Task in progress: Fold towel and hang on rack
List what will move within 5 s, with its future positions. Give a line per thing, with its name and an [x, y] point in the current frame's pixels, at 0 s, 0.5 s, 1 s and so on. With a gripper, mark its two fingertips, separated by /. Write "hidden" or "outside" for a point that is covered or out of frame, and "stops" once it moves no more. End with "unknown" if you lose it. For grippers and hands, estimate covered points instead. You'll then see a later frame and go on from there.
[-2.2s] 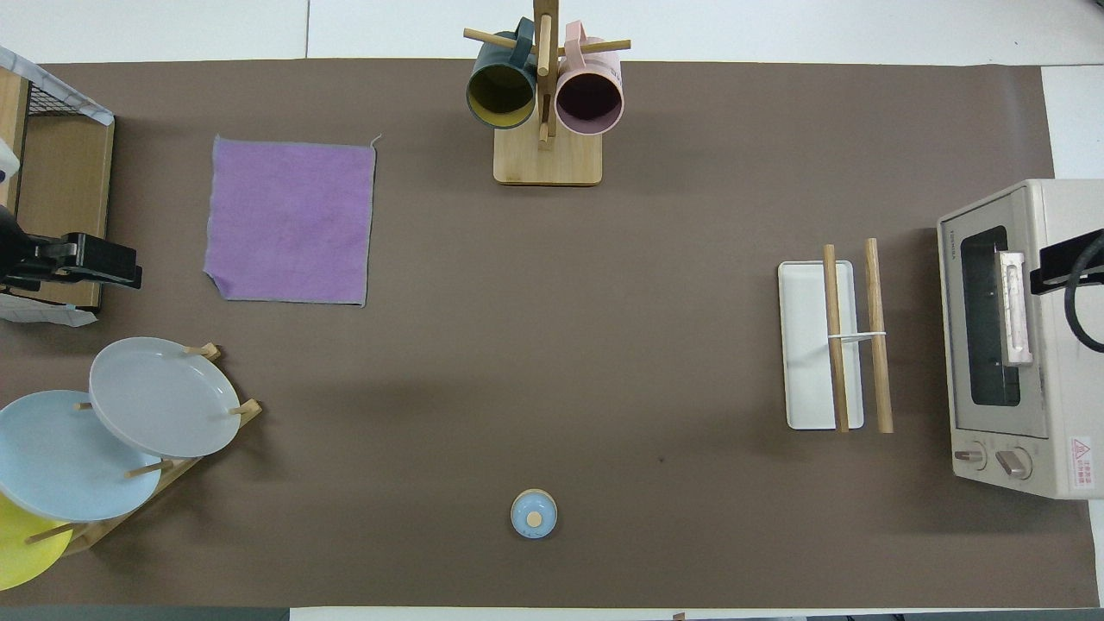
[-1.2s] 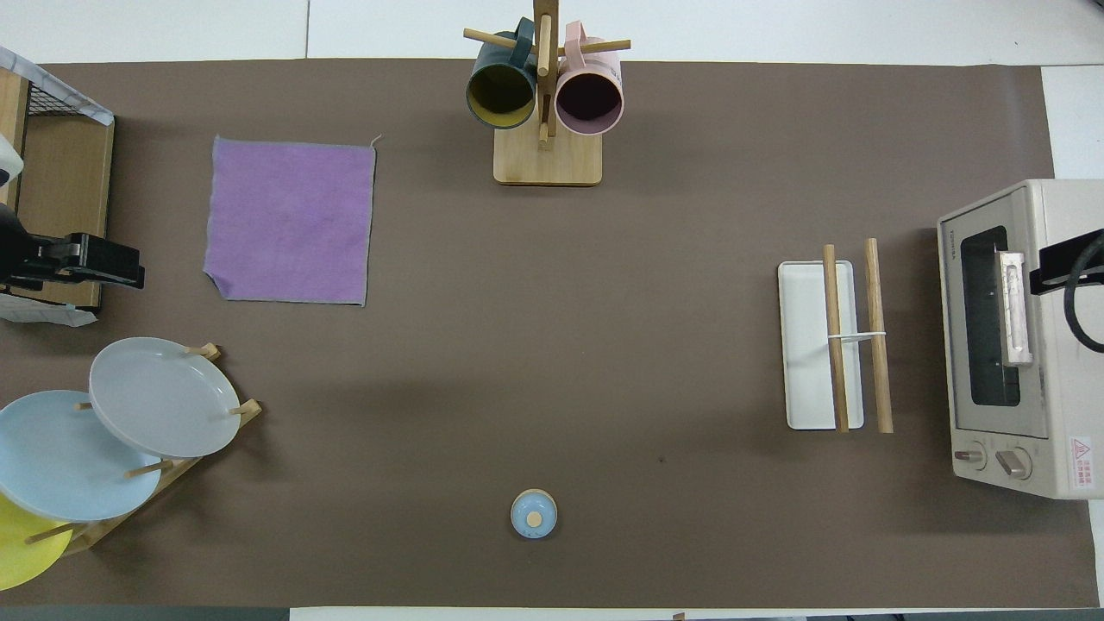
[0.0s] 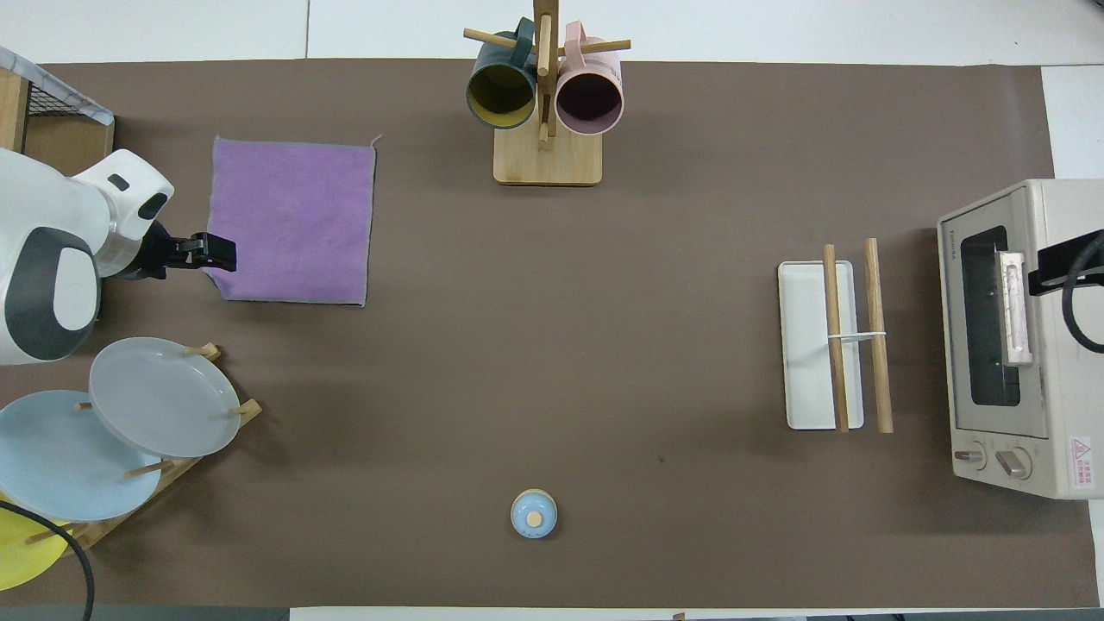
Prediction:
purple and grey towel: [290, 221] [290, 221] [290, 221] [290, 221] [290, 221] [290, 221] [302, 227] [343, 244] [361, 256] stops
robot's left gripper: [231, 260]/[167, 269] [223, 263]/[167, 276] [221, 261]/[180, 276] [218, 267]/[194, 276] [208, 275]/[207, 276] [210, 274]/[209, 275] [220, 258]/[218, 257] [375, 305]/[374, 305] [386, 312]/[377, 310] [397, 305]/[339, 298] [364, 308]/[313, 311]

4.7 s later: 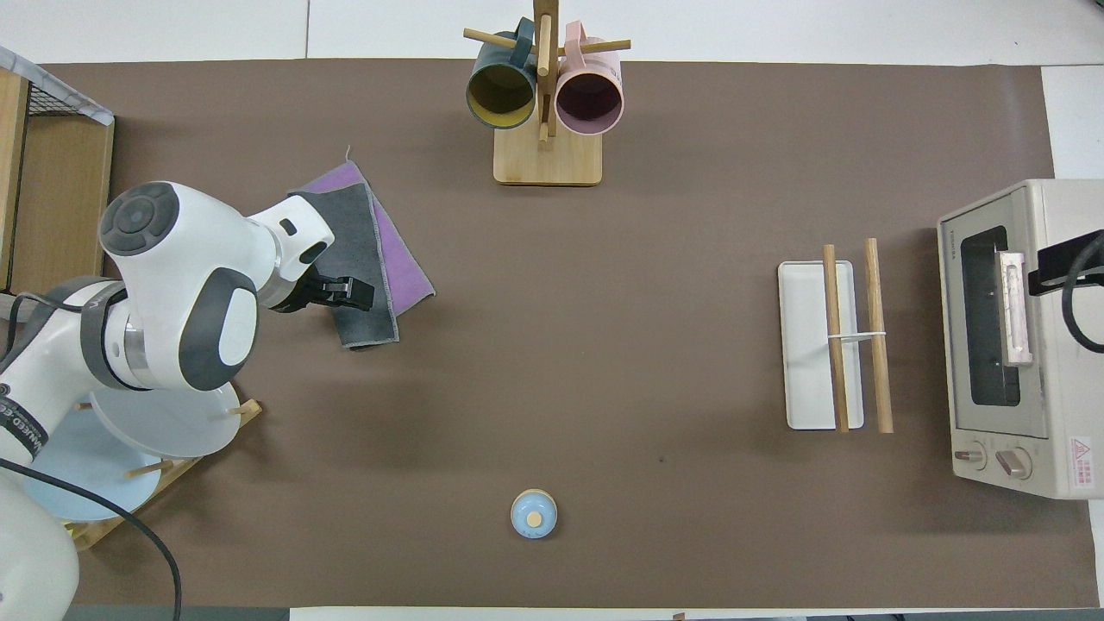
purple and grey towel: [361, 257] [361, 257] [361, 257] [361, 256] [373, 277] [425, 299] [504, 324] [538, 330] stops
robot's left gripper: [364, 300]/[306, 298] [370, 312]/[323, 317] [363, 316]/[335, 319] [351, 317]/[349, 317] [353, 284]/[352, 285] [416, 285]/[415, 287] [514, 323]/[513, 326] [535, 331]/[535, 334] [535, 329]/[535, 331] [535, 328]/[535, 330] [536, 316]/[534, 343]
robot's right gripper: outside/[1042, 283] outside/[1041, 286] outside/[1021, 295] [1091, 299]/[996, 295] [990, 298]/[918, 259] [775, 306]/[747, 224] [603, 330]/[590, 242] [570, 345]/[555, 263] [544, 338]/[533, 281] [528, 314]/[528, 313] [530, 321]/[529, 319]

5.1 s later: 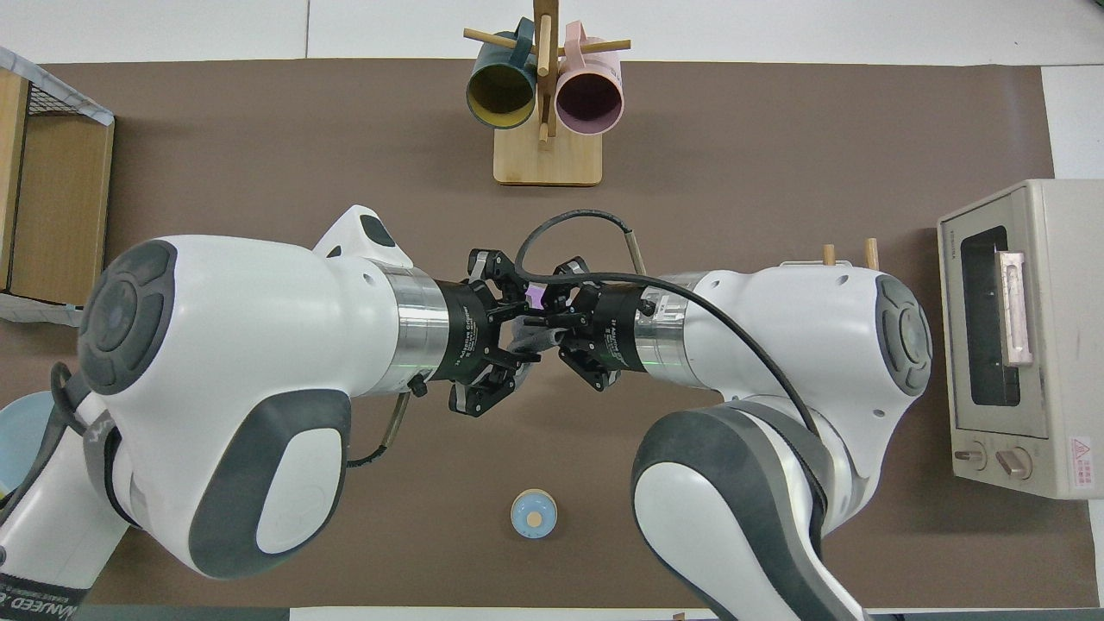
purple and grey towel: [538, 326] [661, 333] [798, 345] [851, 344] [877, 347] [874, 348] [844, 348] stops
robot's left gripper: [536, 310]/[531, 349] [432, 251]/[392, 325] [304, 235]/[241, 281] [226, 245]/[139, 264] [185, 264]/[90, 270] [178, 267]/[80, 274] [184, 277]/[88, 283] [183, 286]/[86, 292] [180, 286]/[83, 292] stops
robot's right gripper: [533, 323]/[532, 321] [675, 324]/[674, 323] [821, 323]/[820, 322] [930, 336]/[929, 336] [944, 340]/[942, 340] [979, 341]/[935, 339] [1027, 323]/[945, 319] outside/[1009, 304] outside/[1024, 278] outside/[1042, 273] outside/[1052, 277]

